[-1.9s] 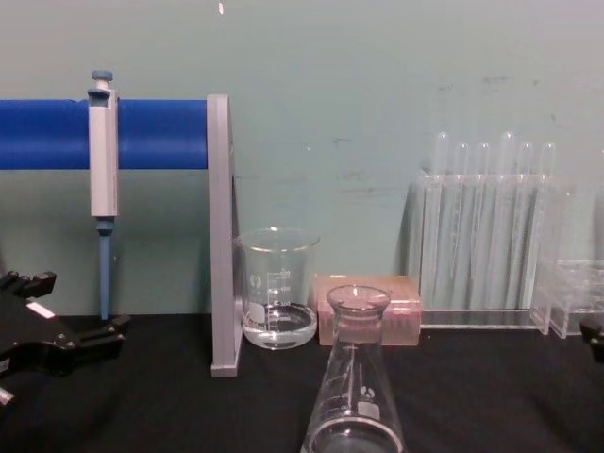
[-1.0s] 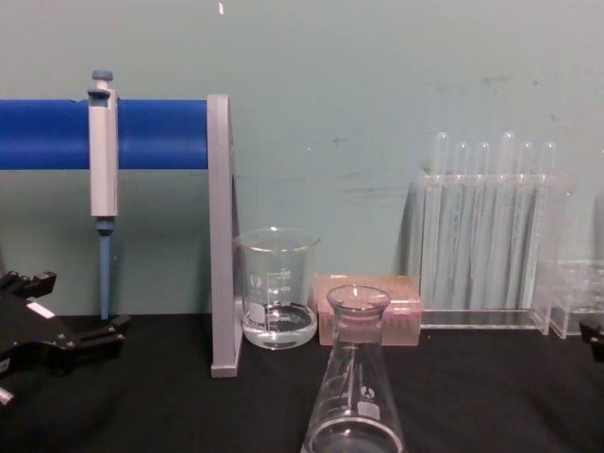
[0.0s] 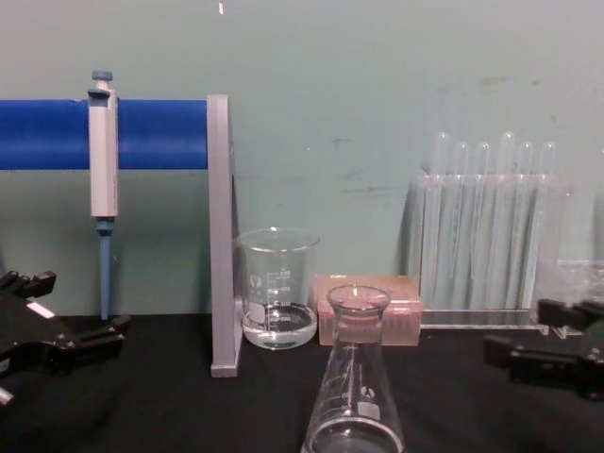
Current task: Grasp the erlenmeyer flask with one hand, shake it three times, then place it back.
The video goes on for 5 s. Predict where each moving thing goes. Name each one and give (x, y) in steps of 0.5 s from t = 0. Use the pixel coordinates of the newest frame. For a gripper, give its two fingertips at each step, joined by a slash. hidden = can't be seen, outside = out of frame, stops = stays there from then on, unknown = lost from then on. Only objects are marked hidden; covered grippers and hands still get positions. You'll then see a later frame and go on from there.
glass erlenmeyer flask: (355, 394) (355, 394) (355, 394) (355, 394) (355, 394) (355, 394) (355, 394) (354, 394) (359, 375) (373, 327) (389, 280)
robot's right gripper: (488, 345)/(541, 309) (415, 362)/(465, 323) (370, 357)/(419, 318) (339, 350)/(387, 310) (313, 347)/(362, 307) (305, 349)/(355, 307) (308, 345)/(352, 309) (320, 334)/(342, 316) (322, 327)/(345, 309) (353, 233)/(379, 221) (378, 148)/(406, 139)

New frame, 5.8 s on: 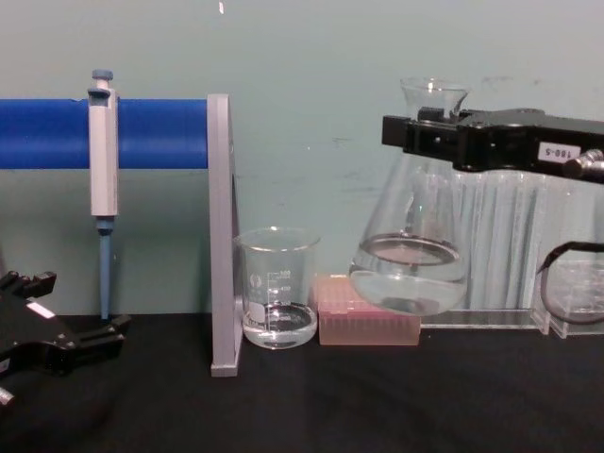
glass erlenmeyer flask: (414, 205) (412, 213) (410, 217) (407, 218) (405, 219) (404, 221) (383, 235) (354, 254) (328, 274) (302, 294) (335, 272)
robot's right gripper: (391, 126)/(420, 119) (389, 135)/(418, 127) (387, 140)/(415, 132) (384, 139)/(413, 131) (382, 138)/(410, 131) (382, 143)/(411, 135) (364, 151)/(392, 143) (308, 170)/(335, 159) (270, 191)/(295, 175) (253, 205)/(277, 186) (285, 182)/(311, 168)

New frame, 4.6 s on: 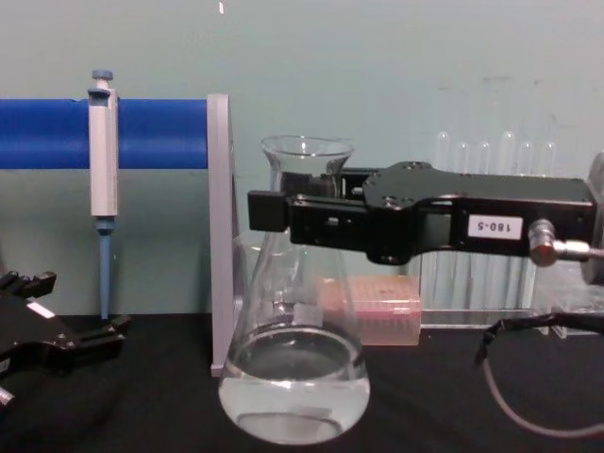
glass erlenmeyer flask: (297, 298) (344, 266) (392, 244) (443, 239) (494, 234) (460, 237) (399, 248) (328, 275) (298, 294) (319, 283) (395, 244)
robot's right gripper: (257, 203)/(281, 185) (302, 177)/(329, 164) (371, 167)/(401, 156) (437, 165)/(468, 156) (472, 166)/(503, 157) (448, 166)/(479, 157) (369, 169)/(398, 160) (288, 187)/(315, 173) (246, 207)/(271, 188) (280, 190)/(306, 175) (377, 167)/(406, 158)

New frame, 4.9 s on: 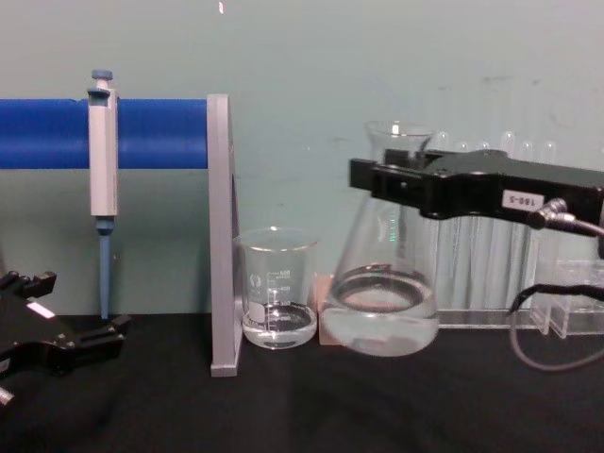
glass erlenmeyer flask: (383, 246) (444, 237) (448, 237) (452, 237) (424, 241) (377, 255) (354, 267) (347, 288) (339, 321) (332, 354) (330, 375)
robot's right gripper: (359, 169)/(388, 159) (425, 164)/(456, 157) (452, 165)/(484, 159) (447, 166)/(479, 160) (404, 168)/(434, 160) (345, 175)/(372, 163) (317, 189)/(343, 174) (314, 208)/(340, 192) (306, 248)/(331, 232) (299, 282)/(324, 264) (295, 307)/(320, 289)

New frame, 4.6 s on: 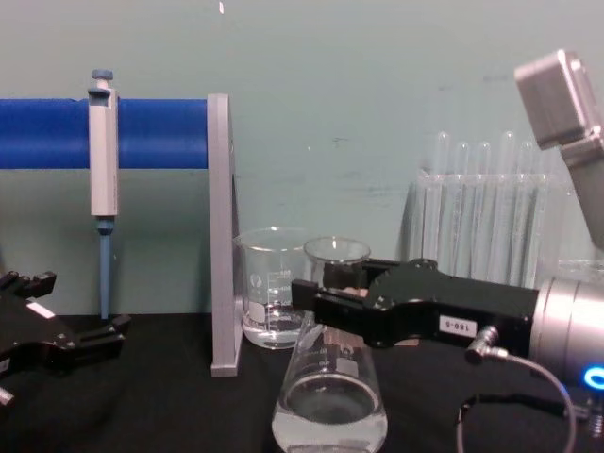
glass erlenmeyer flask: (331, 359) (329, 379) (331, 385) (333, 390) (334, 394) stops
robot's right gripper: (298, 285)/(323, 268) (295, 310)/(321, 292) (299, 321)/(324, 303) (299, 328)/(324, 309) (298, 334)/(323, 315) (299, 334)/(324, 315) (286, 343)/(335, 307) (283, 346)/(339, 304) (315, 348)/(366, 304) (399, 343)/(446, 301) (447, 277)/(507, 255)

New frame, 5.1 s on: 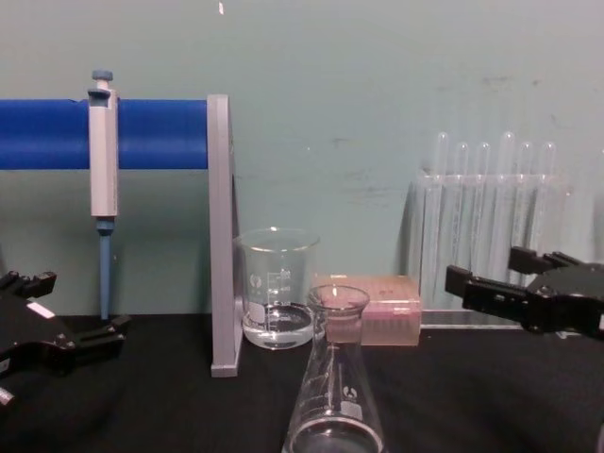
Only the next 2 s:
robot's right gripper: (450, 276)/(513, 255) (466, 305)/(536, 287) (466, 350)/(535, 330) stops

